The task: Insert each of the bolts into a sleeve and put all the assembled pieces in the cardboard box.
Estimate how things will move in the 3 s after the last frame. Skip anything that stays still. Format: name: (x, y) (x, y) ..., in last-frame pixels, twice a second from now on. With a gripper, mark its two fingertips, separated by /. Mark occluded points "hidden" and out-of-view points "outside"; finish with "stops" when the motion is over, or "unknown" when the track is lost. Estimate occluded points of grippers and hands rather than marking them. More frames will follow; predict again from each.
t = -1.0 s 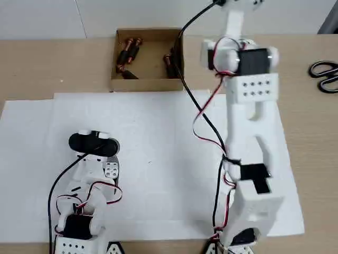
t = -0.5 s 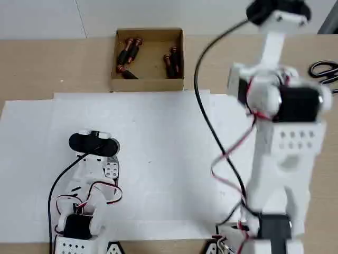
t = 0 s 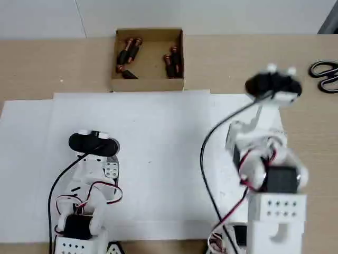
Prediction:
right gripper: (250, 134)/(242, 133) (247, 143)/(239, 142) (244, 151)/(237, 151) (241, 160)/(234, 160) stops

